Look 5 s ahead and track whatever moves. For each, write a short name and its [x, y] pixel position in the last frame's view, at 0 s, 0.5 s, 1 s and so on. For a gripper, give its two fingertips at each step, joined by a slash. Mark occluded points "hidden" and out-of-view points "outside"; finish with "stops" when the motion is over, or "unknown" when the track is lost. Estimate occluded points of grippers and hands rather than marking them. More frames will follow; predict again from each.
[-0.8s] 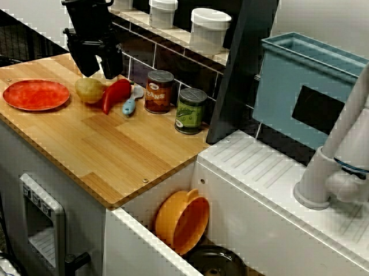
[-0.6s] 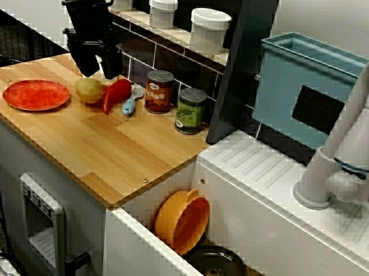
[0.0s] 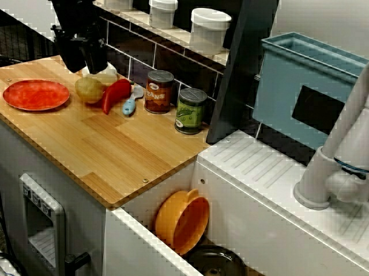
black robot gripper: [75, 71]/[96, 73] [63, 71]/[85, 73] [73, 82]/[98, 83] [79, 86]/[105, 88] [73, 76]/[97, 79] [77, 71]/[100, 75] [78, 73]/[101, 79] [75, 80]/[99, 87] [74, 86]/[100, 94] [74, 89]/[100, 97] [74, 89]/[99, 97]

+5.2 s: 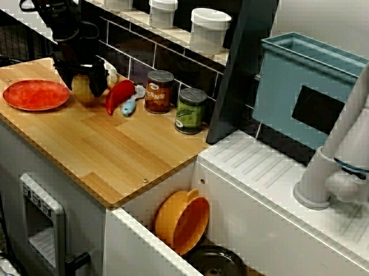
toy chicken drumstick: [89, 85] [90, 70] [80, 62] [57, 50] [35, 49] [27, 56] [33, 62] [34, 74] [31, 83] [30, 86] [30, 88]
black robot gripper: [73, 89]/[98, 96] [73, 75]/[98, 79] [64, 67]/[89, 70] [39, 53]/[66, 56] [18, 52]/[44, 55] [9, 58]/[35, 63] [15, 64]/[41, 71] [16, 73]/[42, 83] [14, 81]/[39, 93] stops

